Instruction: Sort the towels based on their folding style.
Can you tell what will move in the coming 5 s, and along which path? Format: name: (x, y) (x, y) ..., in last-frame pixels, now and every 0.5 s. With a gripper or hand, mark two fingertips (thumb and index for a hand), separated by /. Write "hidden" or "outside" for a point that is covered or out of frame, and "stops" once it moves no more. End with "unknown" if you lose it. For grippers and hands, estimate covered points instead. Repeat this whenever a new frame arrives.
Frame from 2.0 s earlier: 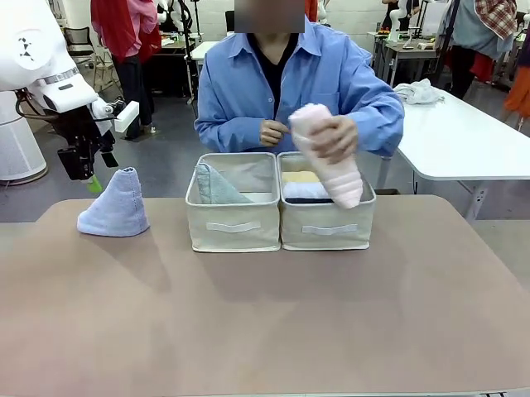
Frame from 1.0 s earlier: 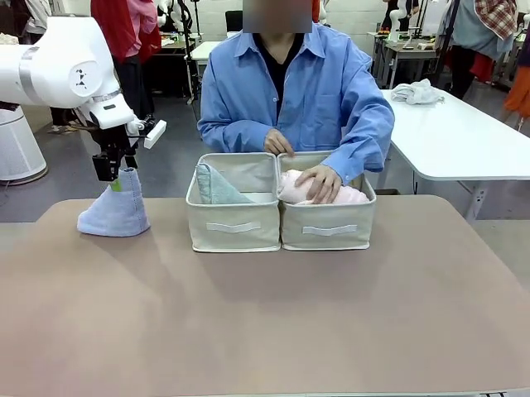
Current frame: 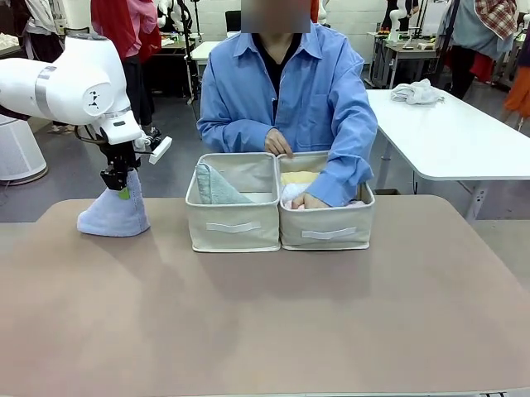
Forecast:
blue triangular folded towel: (115, 208) (110, 208) (82, 199) (55, 179) (62, 166) (96, 134) (160, 104) (195, 115) (212, 123) (220, 121) (221, 125)
hand on the left: (287, 150)/(291, 157) (287, 150)/(291, 157) (285, 140)/(289, 146) (278, 124)/(282, 127) (268, 121)/(272, 123) (263, 118)/(266, 121) outside outside outside outside outside
hand on the right: (293, 208)/(304, 216) (292, 206)/(301, 214) (293, 171)/(297, 178) (294, 115)/(291, 121) outside outside outside outside outside outside outside
robot's left gripper: (128, 194)/(131, 190) (123, 194)/(126, 190) (95, 183)/(99, 180) (60, 159)/(65, 155) (63, 161)/(68, 157) (104, 99)/(109, 94) (184, 86)/(188, 81) (211, 93)/(214, 89) (226, 103)/(228, 99) (231, 98)/(232, 94) (232, 101)/(233, 96)

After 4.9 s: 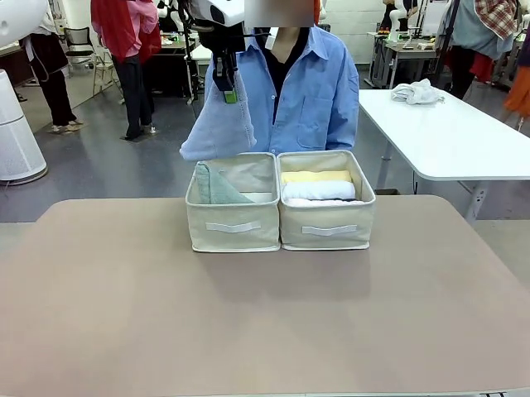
blue triangular folded towel: (220, 123) (226, 133) (233, 147) (243, 157) (245, 164) (243, 171) (246, 182) (248, 185) (248, 184) (248, 184) (251, 181)
robot's left gripper: (232, 100)/(233, 96) (236, 112)/(236, 108) (247, 128)/(247, 125) (257, 139)/(256, 135) (252, 144)/(251, 141) (250, 153)/(250, 150) (252, 173)/(252, 170) (253, 178)/(253, 170) (253, 178)/(253, 163) (253, 175)/(254, 159) (256, 147)/(258, 131)

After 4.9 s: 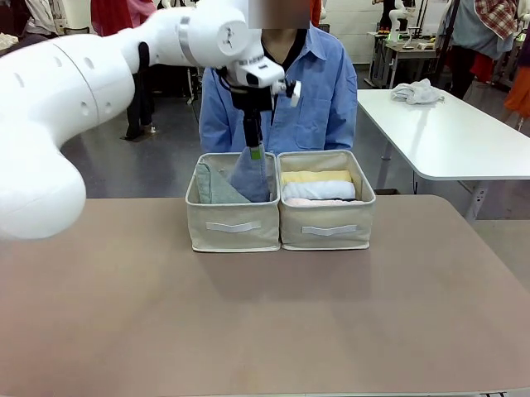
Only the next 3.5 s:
robot's left gripper: (257, 158)/(259, 141) (236, 121)/(238, 106) (204, 141)/(204, 127) (175, 187)/(178, 167) (173, 184)/(176, 165) (149, 138)/(157, 126) (34, 100)/(57, 93) (13, 114)/(33, 101)

